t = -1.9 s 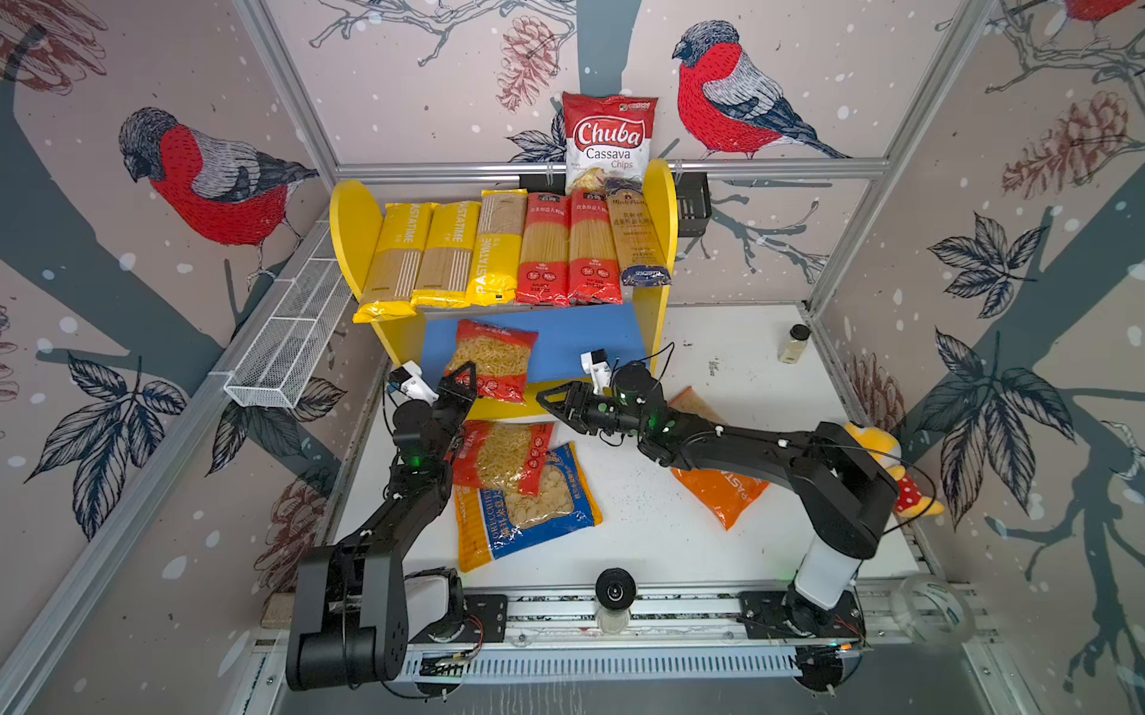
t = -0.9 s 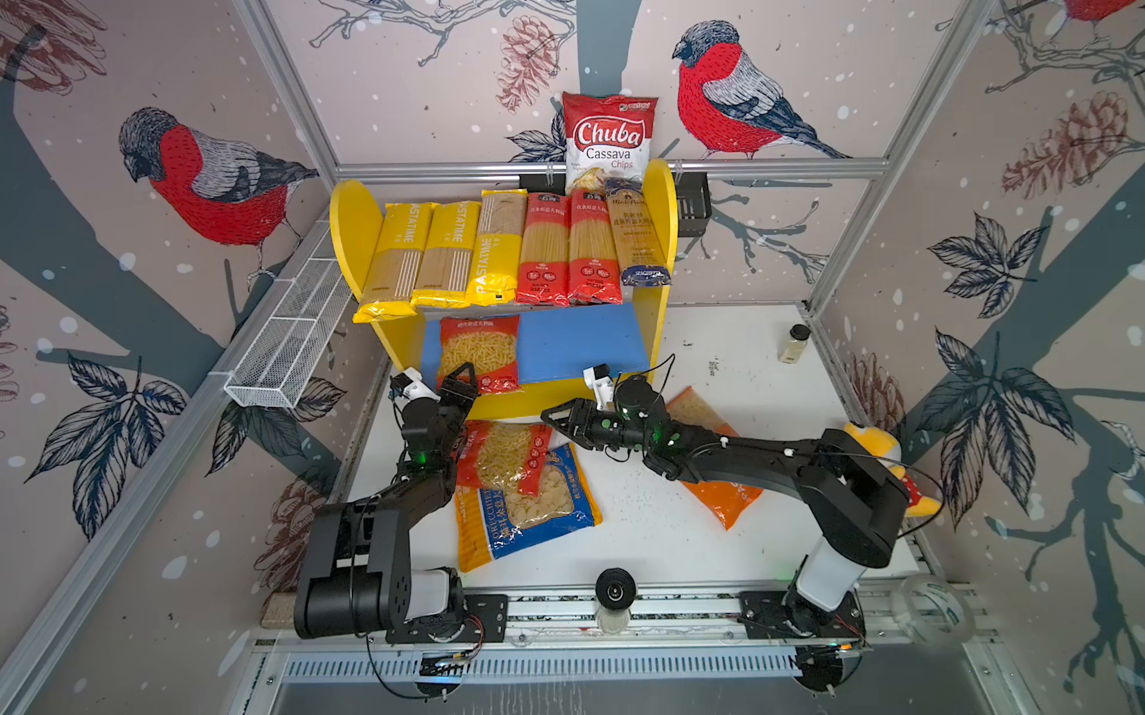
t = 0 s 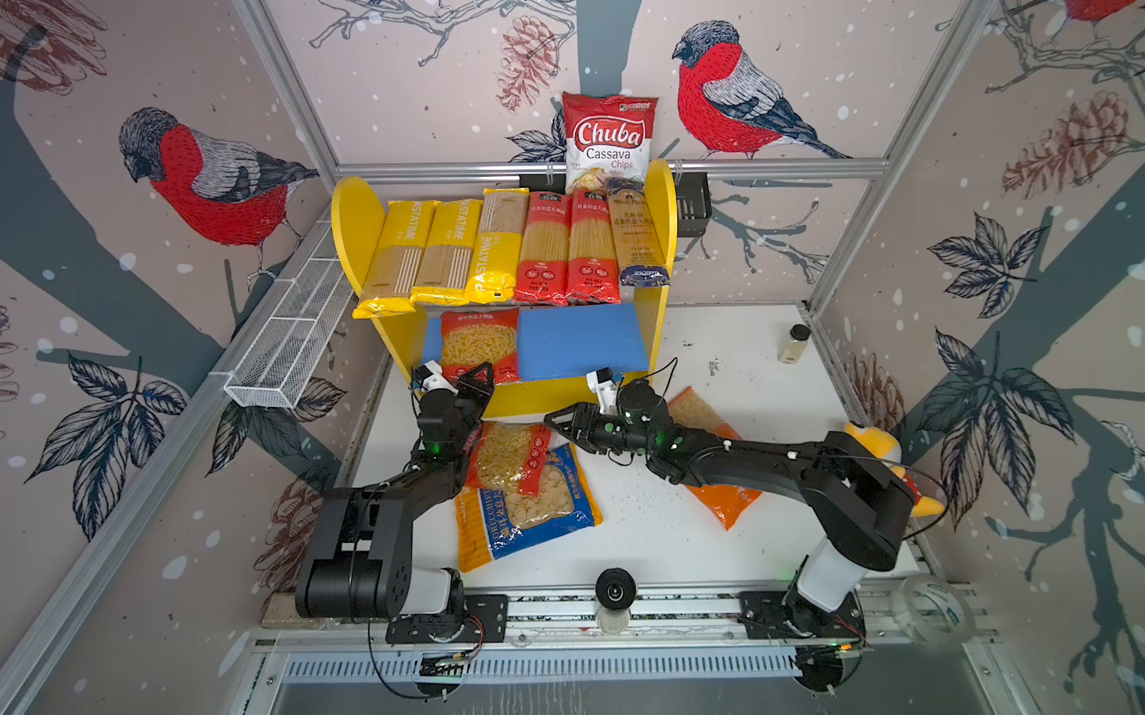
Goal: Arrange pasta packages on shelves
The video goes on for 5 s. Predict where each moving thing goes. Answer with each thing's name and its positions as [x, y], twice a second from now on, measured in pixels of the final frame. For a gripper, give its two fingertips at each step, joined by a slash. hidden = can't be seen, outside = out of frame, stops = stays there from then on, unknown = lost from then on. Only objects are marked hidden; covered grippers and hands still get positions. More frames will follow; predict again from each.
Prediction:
red pasta bag: [506, 458] [506, 458] [506, 458] [506, 458] [508, 458] [537, 455] [573, 453] [602, 466] [604, 468] [598, 468] [594, 468]
robot's left gripper: [486, 369]/[489, 364] [484, 376]/[490, 362] [472, 399]/[485, 382] [465, 427]/[484, 413] [494, 439]/[515, 428] [497, 434]/[518, 423] [511, 424]/[533, 415] [555, 451]/[578, 449] [554, 482]/[579, 473] [561, 486]/[585, 478] [569, 477]/[577, 475]
robot's right gripper: [545, 420]/[555, 428] [548, 419]/[559, 427] [554, 433]/[567, 438] [536, 460]/[551, 464] [528, 461]/[542, 467] [537, 462]/[537, 462] [600, 465]/[600, 465] [630, 504]/[634, 504] [639, 456]/[659, 458] [613, 469]/[634, 466] [612, 477]/[618, 476]

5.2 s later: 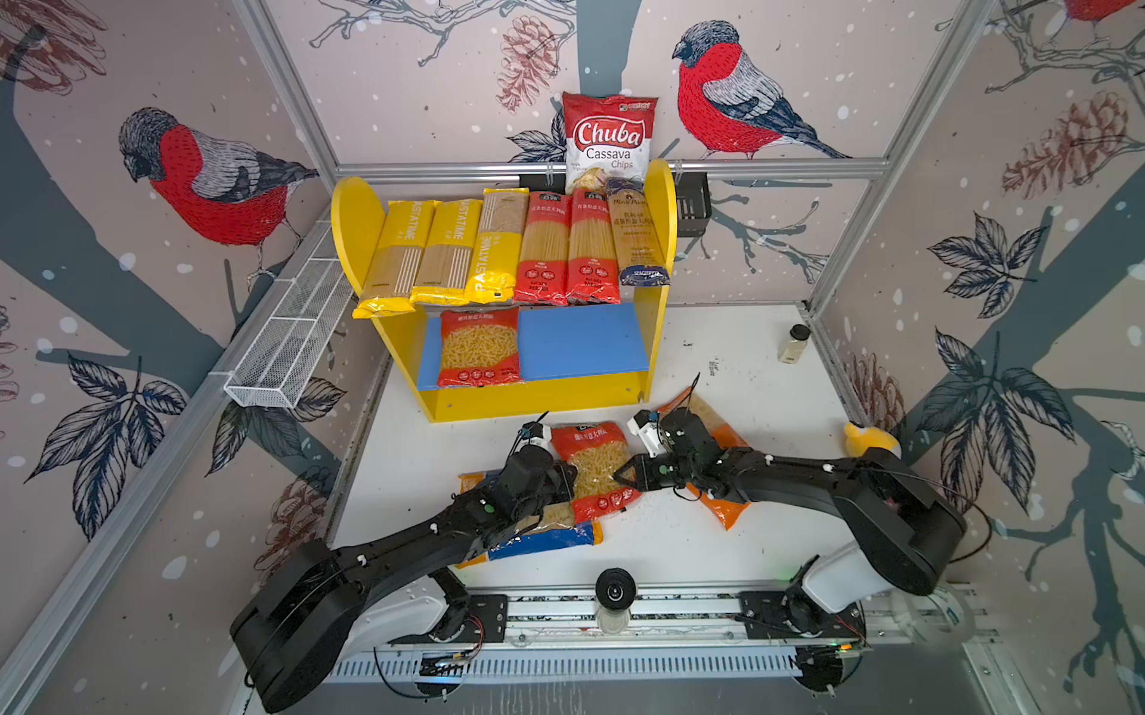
red pasta bag: [480, 347] [480, 347] [480, 347] [478, 347] [477, 347] [476, 347] [454, 343] stops
red pasta bag: [596, 468] [599, 450] [578, 395] [549, 356] [553, 349] [551, 347] [524, 345] [530, 345] stops
robot's left gripper: [574, 472]/[577, 471] [577, 452]/[579, 452] [548, 397]/[550, 397] [520, 360]/[525, 359] [495, 359]/[513, 355] [483, 371]/[502, 366] [479, 376]/[498, 371] [493, 392]/[512, 388] [509, 399]/[527, 396] stops
robot's right gripper: [614, 478]/[618, 477] [618, 462]/[622, 461] [596, 405]/[600, 405] [571, 360]/[575, 360] [568, 341]/[572, 341] [556, 354]/[560, 353] [525, 356]/[529, 355] [535, 356]/[545, 355] [539, 369]/[555, 371] [537, 389]/[554, 394] [542, 383]/[548, 385]

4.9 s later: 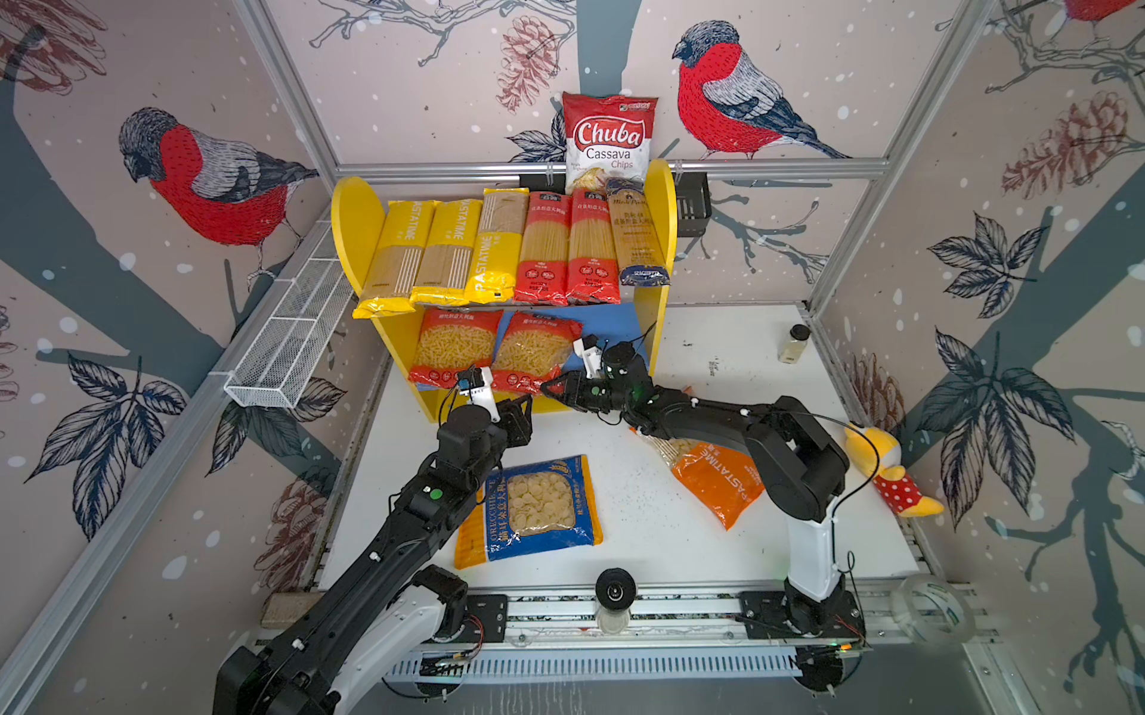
orange pasta bag: [709, 458] [709, 458] [709, 458] [709, 458] [709, 458] [709, 458] [709, 458] [709, 458] [692, 454] [680, 458] [680, 459]
robot's left gripper: [512, 401]/[530, 397] [513, 402]/[531, 398] [537, 405]/[555, 403] [550, 412]/[569, 411] [562, 418]/[582, 418] [578, 423]/[598, 425] [606, 432]/[627, 436] [626, 432]/[647, 439] [652, 428]/[672, 437] [632, 444]/[652, 452] [636, 451]/[655, 459]
robot's right gripper: [540, 388]/[548, 391] [551, 371]/[557, 374] [553, 383]/[567, 388] [565, 396]/[581, 401] [577, 407]/[594, 410] [601, 421]/[619, 423] [649, 438]/[669, 443] [694, 450]/[721, 456] [666, 467]/[693, 473] [654, 461]/[680, 469] [680, 452]/[706, 462]

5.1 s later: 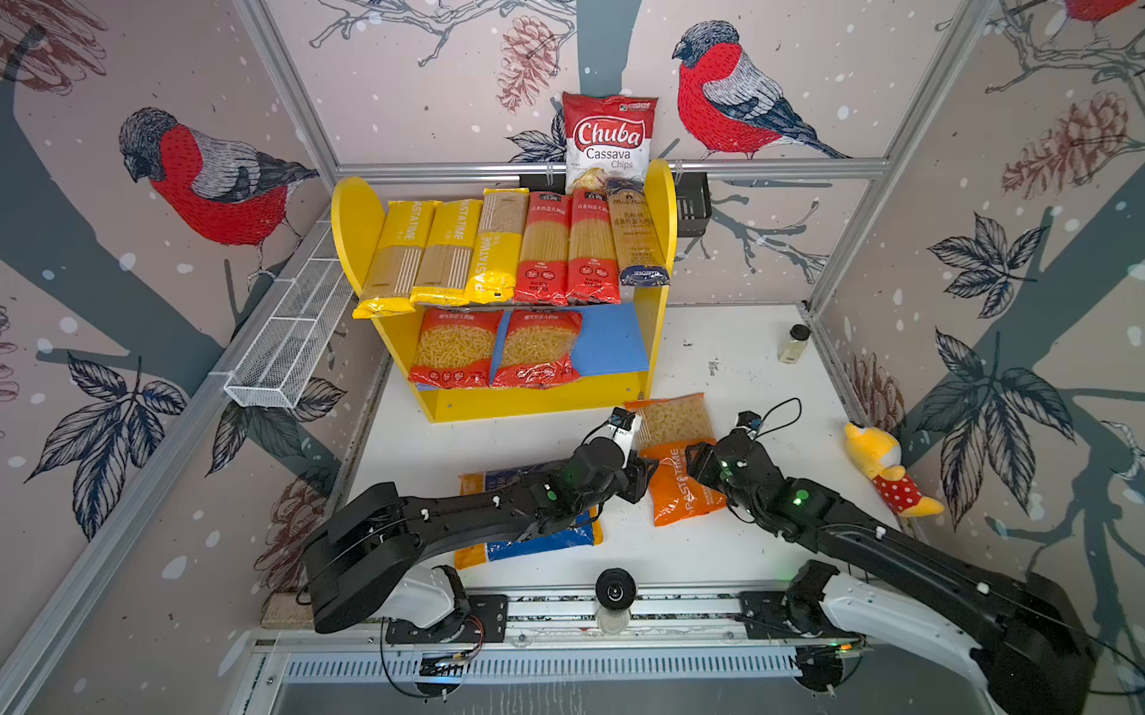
orange pasta bag: [680, 459] [680, 459] [679, 459] [679, 459] [678, 459] [674, 459] [671, 459] [669, 459] [671, 457] [689, 443] [660, 419]
robot's left gripper: [638, 454]/[657, 463] [647, 462]/[666, 471] [653, 460]/[672, 468] [642, 457]/[668, 463] [634, 459]/[662, 461] [638, 458]/[664, 458] [615, 460]/[640, 457] [630, 460]/[652, 456] [630, 460]/[648, 453] [626, 445]/[645, 441] [573, 410]/[597, 409]
robot's right gripper: [687, 450]/[713, 461] [696, 463]/[722, 475] [682, 473]/[707, 483] [728, 438]/[760, 459] [712, 454]/[741, 472] [687, 464]/[714, 478] [702, 447]/[730, 467] [679, 451]/[702, 463] [679, 448]/[682, 450] [683, 422]/[686, 423] [664, 389]/[666, 390]

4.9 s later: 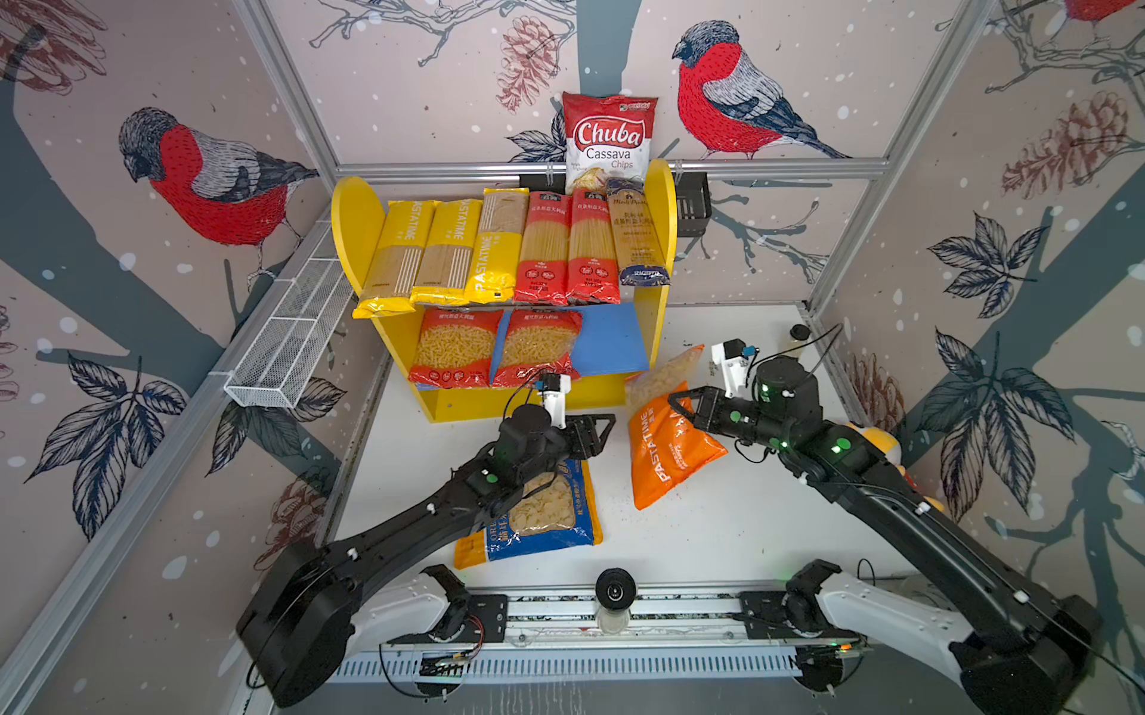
orange pasta bag: [671, 425] [619, 395] [598, 361] [583, 361] [615, 370] [609, 363] [602, 357] [596, 350] [596, 345] stops
robot's left gripper: [590, 418]/[614, 417] [529, 400]/[555, 395] [528, 408]/[554, 402] [530, 418]/[554, 411] [522, 414]/[545, 407] [531, 420]/[554, 413] [537, 420]/[560, 415] [531, 425]/[557, 415] [548, 416]/[559, 401] [572, 400]/[577, 391] [571, 393]/[572, 391]
robot's right gripper: [670, 397]/[673, 398] [621, 359]/[624, 360] [600, 334]/[604, 334] [583, 330]/[586, 330] [609, 339]/[613, 337] [606, 322]/[610, 320] [585, 315]/[589, 313] stops

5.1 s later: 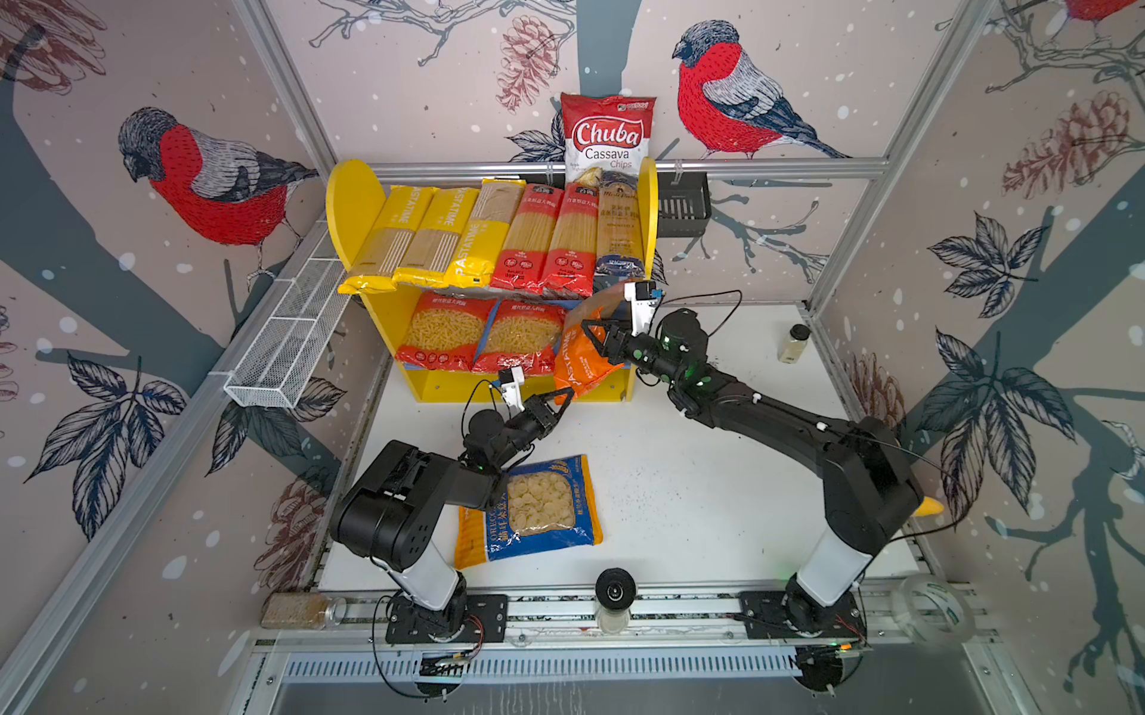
robot's left gripper: [571, 391]/[572, 390] [569, 373]/[571, 372] [583, 385]/[585, 384] [589, 363]/[592, 363] [588, 370]/[591, 370] [588, 350]/[591, 350] [577, 377]/[594, 377] [530, 385]/[547, 381] [520, 377]/[538, 372] [498, 417]/[518, 409] [521, 465]/[542, 457]
robot's right gripper: [587, 321]/[598, 320] [597, 338]/[614, 343] [609, 355]/[629, 375] [603, 353]/[609, 365] [603, 350]/[608, 364] [603, 349]/[605, 358] [605, 358]/[608, 368] [601, 356]/[604, 365] [598, 360]/[606, 375] [592, 410]/[611, 418] [581, 472]/[603, 475]

